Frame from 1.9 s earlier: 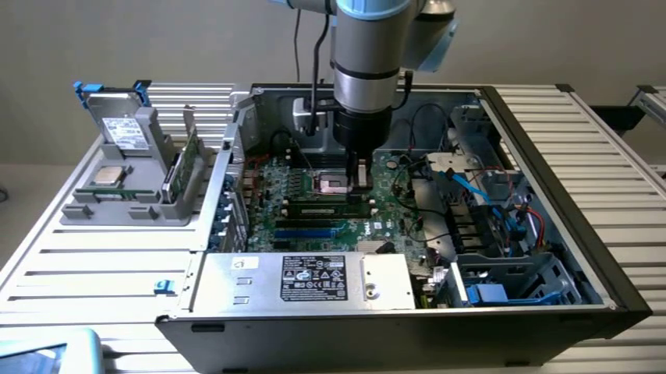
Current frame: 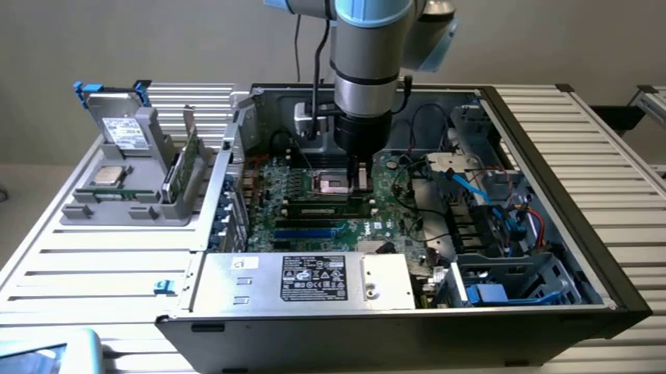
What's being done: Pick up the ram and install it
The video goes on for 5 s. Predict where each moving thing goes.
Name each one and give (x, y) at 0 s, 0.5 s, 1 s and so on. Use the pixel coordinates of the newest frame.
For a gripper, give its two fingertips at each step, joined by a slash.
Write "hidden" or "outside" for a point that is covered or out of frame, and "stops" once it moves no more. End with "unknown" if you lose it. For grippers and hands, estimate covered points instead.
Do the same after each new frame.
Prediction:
black robot gripper: (356, 207)/(356, 204) (356, 207)/(356, 204) (354, 203)/(354, 200) (347, 201)/(347, 198) (336, 201)/(336, 197) (333, 202)/(333, 198) (329, 203)/(329, 200) (325, 204)/(325, 201) stops

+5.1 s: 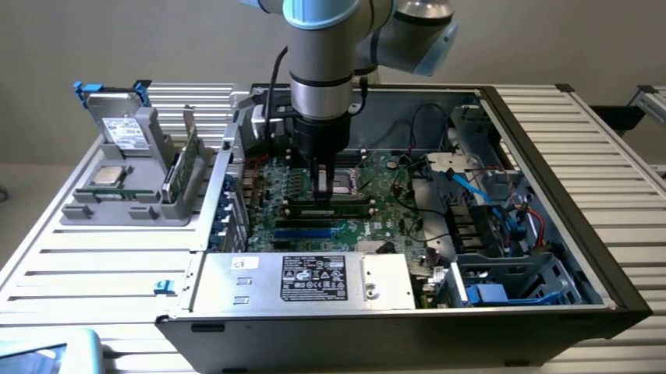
black robot gripper: (322, 208)/(322, 205) (324, 203)/(324, 200) (326, 200)/(326, 197) stops

